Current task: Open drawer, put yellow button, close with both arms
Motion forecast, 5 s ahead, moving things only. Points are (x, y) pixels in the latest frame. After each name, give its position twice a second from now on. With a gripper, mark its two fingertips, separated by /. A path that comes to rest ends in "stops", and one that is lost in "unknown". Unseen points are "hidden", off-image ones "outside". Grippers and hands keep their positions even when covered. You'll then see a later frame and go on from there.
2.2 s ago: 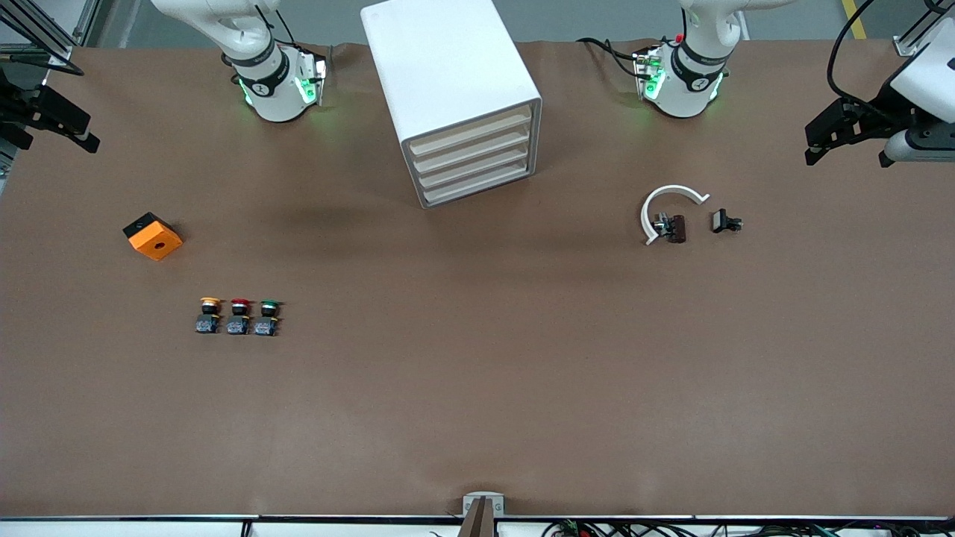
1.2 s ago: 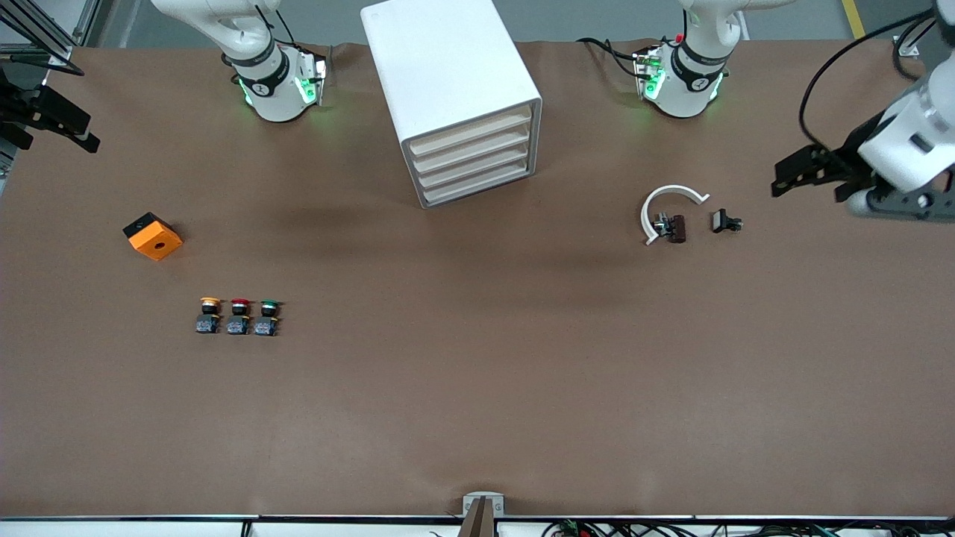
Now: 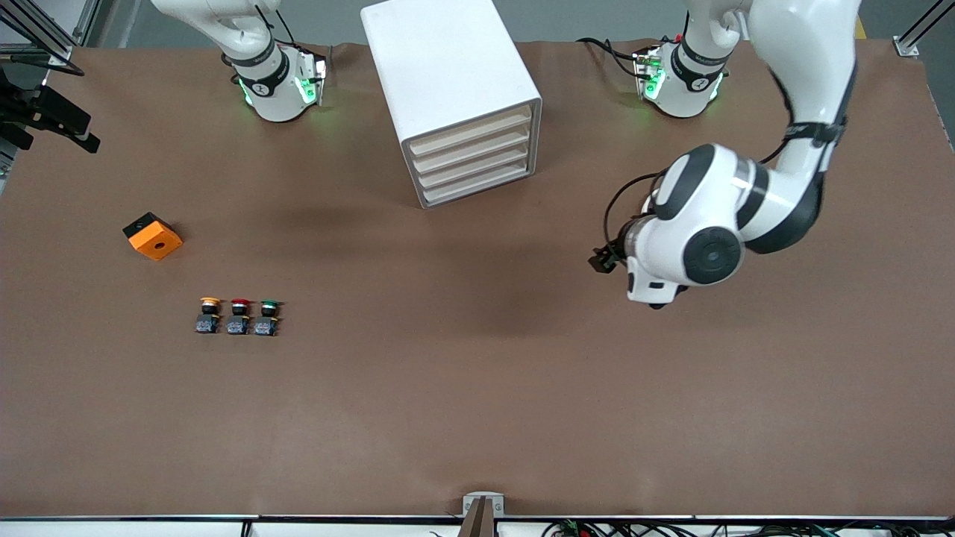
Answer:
white drawer: (455, 84) (455, 84) (455, 84) (455, 84) (455, 84) (455, 84) (455, 84) (469, 124) (487, 169) stops
robot's left gripper: (597, 250)/(630, 219) (549, 252)/(556, 210) (518, 219)/(514, 181) (488, 188)/(485, 155) (480, 163)/(478, 145) (473, 143)/(471, 126) (468, 133)/(467, 129) (482, 169)/(481, 165) (499, 227)/(496, 216) (512, 258)/(506, 224) (578, 295)/(578, 255)
robot's right gripper: (34, 145)/(96, 148) (34, 145)/(96, 148) (33, 145)/(95, 148) (31, 145)/(93, 148) (24, 145)/(87, 149) (47, 180)/(105, 185) (62, 202)/(119, 206) (106, 264)/(159, 265) (144, 298)/(188, 302) (167, 316)/(207, 320) (181, 319)/(219, 323)

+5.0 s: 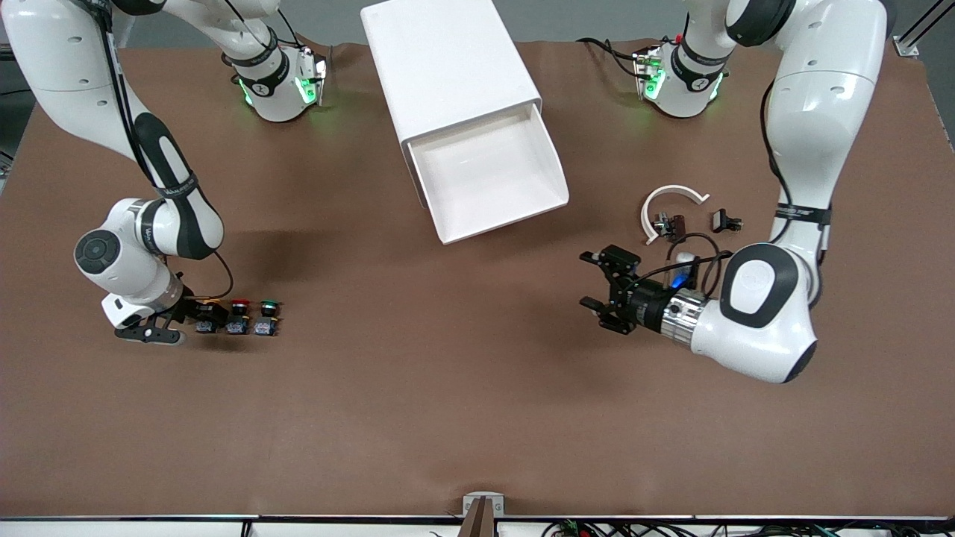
yellow push button: (209, 315) (208, 313) (213, 287) (301, 223) (415, 164) (474, 153) (489, 168) (491, 179) (491, 179) (490, 177) (483, 160)
white drawer: (488, 173) (488, 173) (488, 173) (488, 173) (488, 173) (488, 173) (488, 173) (488, 173) (488, 173) (487, 171) (481, 153)
robot's left gripper: (583, 297)/(582, 256) (657, 315)/(659, 269) (710, 329)/(729, 282) (748, 310)/(791, 280) (769, 273)/(824, 259) (767, 260)/(823, 254) (713, 270)/(766, 271) (698, 268)/(749, 269) (679, 263)/(729, 263) (591, 255)/(636, 253) (532, 239)/(572, 227)
robot's right gripper: (182, 319)/(220, 323) (203, 318)/(219, 320) (195, 298)/(213, 302) (293, 229)/(312, 238) (405, 169)/(422, 180) (464, 157)/(480, 168) (479, 167)/(494, 178) (473, 165)/(503, 186) (448, 178)/(488, 202) (344, 222)/(393, 240) (206, 249)/(261, 256)

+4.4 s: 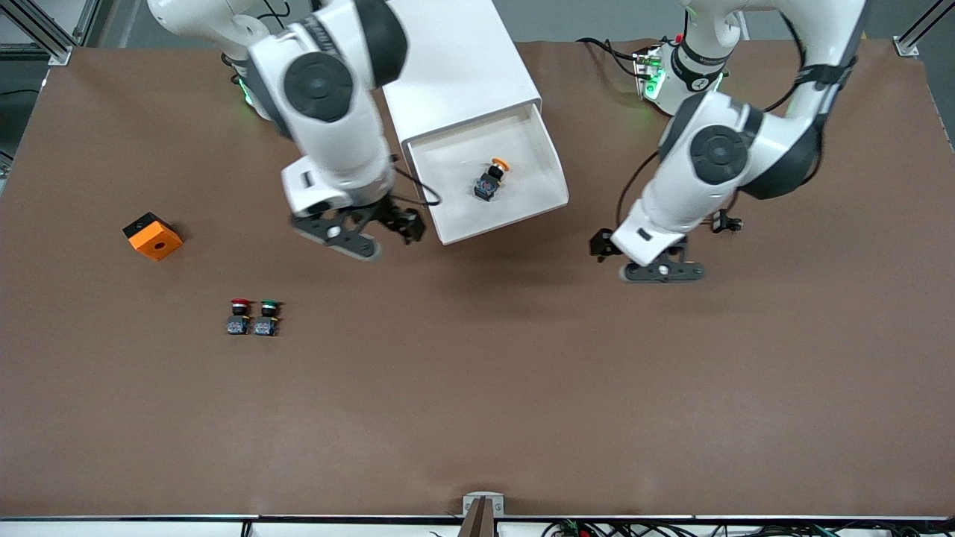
yellow push button: (491, 179) (484, 162) (477, 145) hidden hidden hidden hidden hidden hidden hidden hidden
white drawer: (488, 173) (482, 155) (475, 138) (460, 97) (455, 84) stops
robot's left gripper: (603, 257)/(648, 256) (539, 243)/(580, 233) (504, 194)/(543, 180) (477, 153)/(515, 138) (471, 146)/(509, 131) (499, 202)/(539, 181) (605, 255)/(651, 230) (713, 248)/(771, 234) (789, 206)/(852, 200) (788, 174)/(853, 172) (799, 167)/(865, 164)
robot's right gripper: (361, 219)/(408, 238) (223, 245)/(277, 254) (132, 262)/(187, 264) (121, 268)/(175, 268) (127, 271)/(180, 272) (131, 276)/(183, 277) (93, 260)/(149, 262) (77, 246)/(134, 250) (52, 208)/(111, 212) (48, 180)/(106, 183) (52, 164)/(110, 167)

